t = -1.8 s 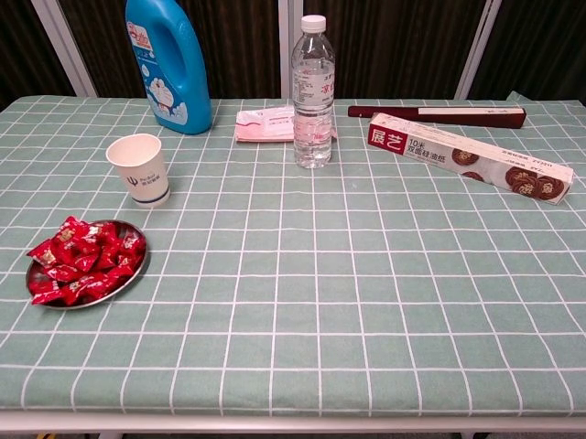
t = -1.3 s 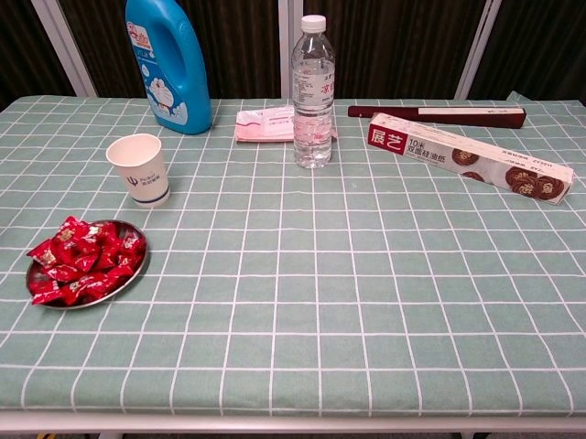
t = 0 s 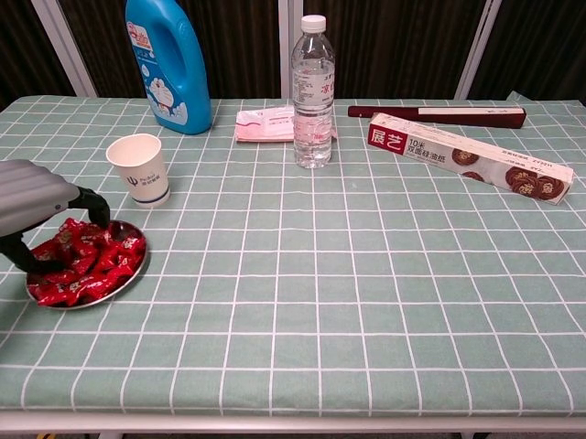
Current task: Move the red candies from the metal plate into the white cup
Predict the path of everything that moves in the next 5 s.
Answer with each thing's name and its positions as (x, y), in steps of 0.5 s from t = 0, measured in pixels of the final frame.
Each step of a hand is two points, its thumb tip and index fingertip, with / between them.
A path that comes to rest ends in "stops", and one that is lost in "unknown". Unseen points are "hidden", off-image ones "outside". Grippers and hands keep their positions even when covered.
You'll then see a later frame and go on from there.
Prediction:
red wrapped candy: (99, 237) (95, 248) (97, 230) (108, 182) (125, 126) hidden hidden hidden hidden hidden hidden
red wrapped candy: (70, 231) (66, 239) (66, 226) (78, 179) (97, 120) (59, 192) stops
red wrapped candy: (83, 249) (78, 258) (74, 262) stops
robot hand: (63, 265)/(104, 228) (68, 270)/(101, 243) (82, 243)/(101, 226) (99, 190)/(111, 177) (115, 133)/(126, 120) (124, 135)/(135, 141) (96, 144)/(117, 129) (49, 179)/(72, 144) (56, 195)/(75, 166) (54, 198)/(67, 176) (56, 197)/(65, 182)

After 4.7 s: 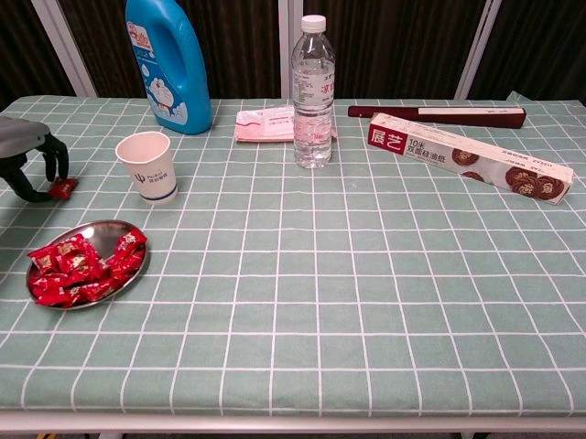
red wrapped candy: (62, 188) (62, 189) (56, 175) (101, 127) (134, 141) hidden hidden hidden hidden hidden hidden
red wrapped candy: (89, 269) (89, 269) (89, 269) (89, 269) (89, 269) (89, 269) (89, 269) (89, 269) (89, 268) (94, 260) (90, 252)
robot hand: (52, 196)/(63, 178) (58, 197)/(65, 184) (57, 181)/(60, 170) (101, 136)/(105, 120) (124, 142)/(137, 130) (109, 128)/(123, 102) (41, 170)/(69, 127) (48, 244)/(88, 196) (75, 286)/(123, 242) (98, 278)/(120, 262) (99, 267)/(108, 260)

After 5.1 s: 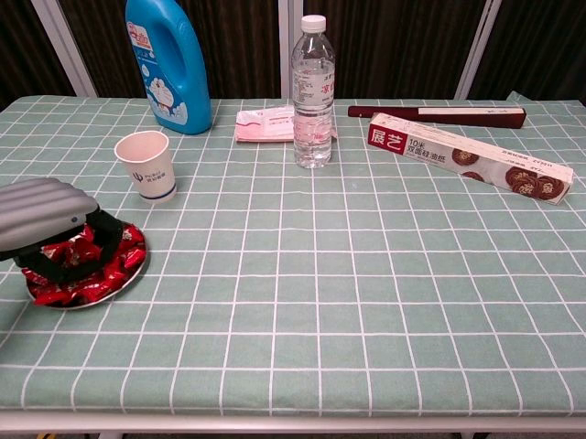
red wrapped candy: (89, 251) (85, 215) hidden hidden hidden hidden hidden hidden hidden hidden hidden
red wrapped candy: (76, 241) (78, 238) (79, 237) (79, 237) (79, 237) (79, 238) (77, 242) (72, 244) (63, 257) (71, 251) (103, 148)
red wrapped candy: (53, 253) (52, 253) (53, 253) (53, 252) (53, 252) (55, 251) (54, 250) (42, 251) (14, 271) stops
red wrapped candy: (75, 256) (82, 254) (82, 254) (82, 254) (82, 254) (83, 254) (85, 254) (87, 255) (91, 259) (93, 258) (95, 254)
robot hand: (98, 264)/(105, 259) (111, 205)/(119, 201) (146, 149)/(155, 148) (129, 134)/(151, 101) (61, 216)/(95, 175) (47, 260)/(85, 221) (52, 269)/(88, 233) (55, 271)/(89, 240) (64, 264)/(81, 253) (80, 258)/(85, 248) (114, 155)/(111, 147)

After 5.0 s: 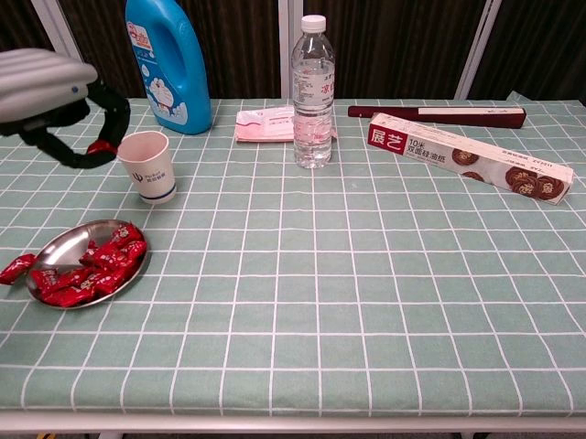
red wrapped candy: (103, 148) (133, 149) (145, 157) stops
red wrapped candy: (16, 269) (16, 269) (16, 269) (16, 269) (16, 269) (16, 269) (16, 270) (14, 270) (13, 260) stops
red wrapped candy: (125, 236) (125, 236) (125, 236) (125, 236) (124, 237) (118, 235) (109, 237) (100, 241) (92, 243) (87, 214) (126, 132)
red wrapped candy: (95, 254) (95, 254) (95, 254) (95, 254) (95, 254) (92, 255) (82, 258) (74, 256) stops
robot hand: (114, 155)/(111, 147) (136, 143)/(142, 135) (130, 145)/(154, 114) (105, 212)/(137, 180) (103, 262)/(138, 236) (113, 269)/(144, 244) (109, 271)/(131, 250) (105, 268)/(121, 253) (96, 266)/(115, 252) (108, 222)/(113, 218) (144, 142)/(148, 138)

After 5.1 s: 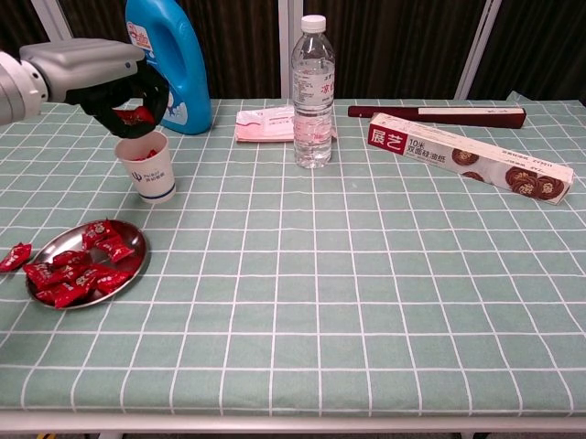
red wrapped candy: (15, 257) (15, 257) (15, 257) (15, 257) (15, 257) (12, 258) (5, 241) (63, 145) (128, 126) (147, 144) (151, 155)
red wrapped candy: (134, 116) (140, 153) stops
robot hand: (151, 126)/(156, 122) (155, 130)/(166, 129) (119, 120)/(134, 103) (26, 220)/(51, 192) (7, 267)/(42, 233) (10, 276)/(33, 248) (17, 251)/(21, 242) (77, 154)/(76, 149) (141, 133)/(140, 128) (137, 138)/(152, 121) (86, 175)/(109, 147)

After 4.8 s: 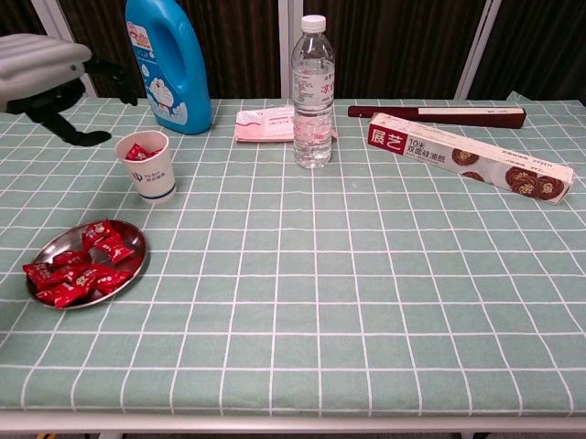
red wrapped candy: (70, 259) (70, 259) (70, 259) (70, 254) (69, 259) (77, 221) (126, 130) (146, 151) stops
robot hand: (111, 135)/(135, 104) (48, 235)/(70, 210) (56, 273)/(88, 238) (57, 285)/(92, 253) (73, 269)/(89, 257) (91, 225)/(94, 220) (140, 134)/(144, 129) (154, 140)/(170, 128) (83, 146)/(106, 117) (58, 236)/(86, 207) (47, 278)/(76, 250)

